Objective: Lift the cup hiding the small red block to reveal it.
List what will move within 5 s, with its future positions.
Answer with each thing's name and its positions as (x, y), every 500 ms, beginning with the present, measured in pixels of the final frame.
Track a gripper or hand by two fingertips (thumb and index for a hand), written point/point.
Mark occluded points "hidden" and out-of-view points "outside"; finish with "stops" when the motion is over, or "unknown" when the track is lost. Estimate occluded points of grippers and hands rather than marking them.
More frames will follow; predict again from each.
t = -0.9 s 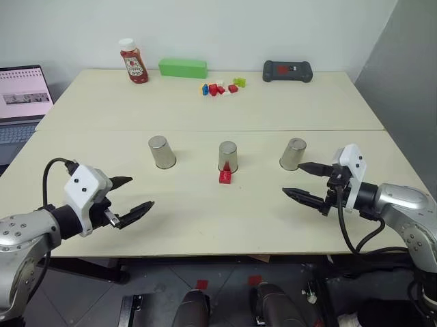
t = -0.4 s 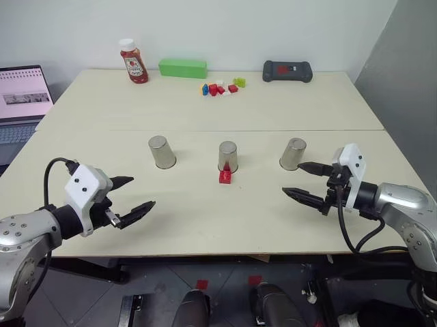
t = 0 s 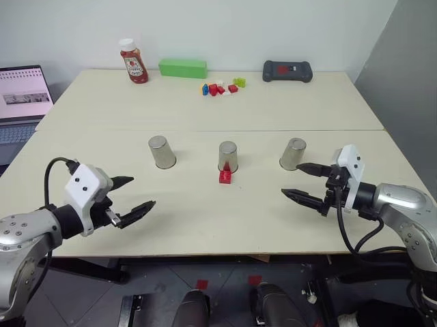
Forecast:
upside-down steel cup: (228, 157) (228, 157) (228, 157) (226, 147) (223, 163) (281, 150) (285, 154) (285, 154) (285, 154) (285, 153) (292, 147)
upside-down steel cup: (293, 155) (293, 155) (293, 155) (293, 155) (292, 155) (218, 155) stops
small red block: (225, 177) (225, 177) (225, 177) (225, 177) hidden hidden hidden hidden hidden hidden (279, 158)
left gripper: (134, 178)/(156, 202) (135, 177)/(156, 200) (137, 182)/(158, 205) (137, 185)/(158, 207) (137, 184)/(158, 207) (137, 181)/(158, 204) (152, 172)/(171, 196) (182, 171)/(197, 198) (190, 174)/(204, 202) (201, 170)/(213, 198) (208, 168)/(220, 196)
right gripper: (296, 166)/(281, 190) (296, 168)/(281, 191) (292, 170)/(279, 195) (292, 170)/(279, 195) (291, 170)/(279, 195) (292, 170)/(279, 195) (291, 168)/(276, 190) (296, 147)/(275, 158) (295, 147)/(280, 153) (294, 141)/(277, 148) (299, 134)/(281, 140)
hand on the left: outside outside (339, 117)/(328, 117) (237, 146)/(216, 137) (233, 162)/(212, 161) (287, 141)/(270, 138) (355, 117)/(349, 114) outside outside outside outside
hand on the right: outside outside outside outside (299, 146)/(279, 158) (225, 148)/(206, 158) (389, 102)/(386, 118) outside outside outside outside

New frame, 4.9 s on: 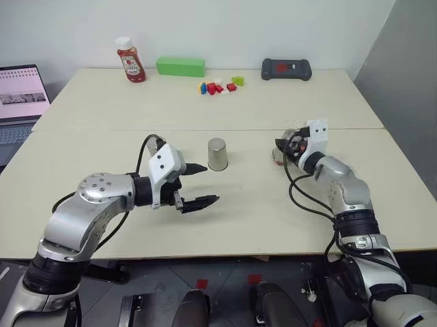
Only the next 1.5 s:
upside-down steel cup: (285, 146) (317, 151) stops
left gripper: (208, 168)/(220, 197) (208, 165)/(220, 193) (191, 165)/(204, 192) (173, 164)/(189, 190)
right gripper: (294, 134)/(275, 140) (321, 135)/(305, 144) (323, 133)/(302, 145) (324, 130)/(300, 147)

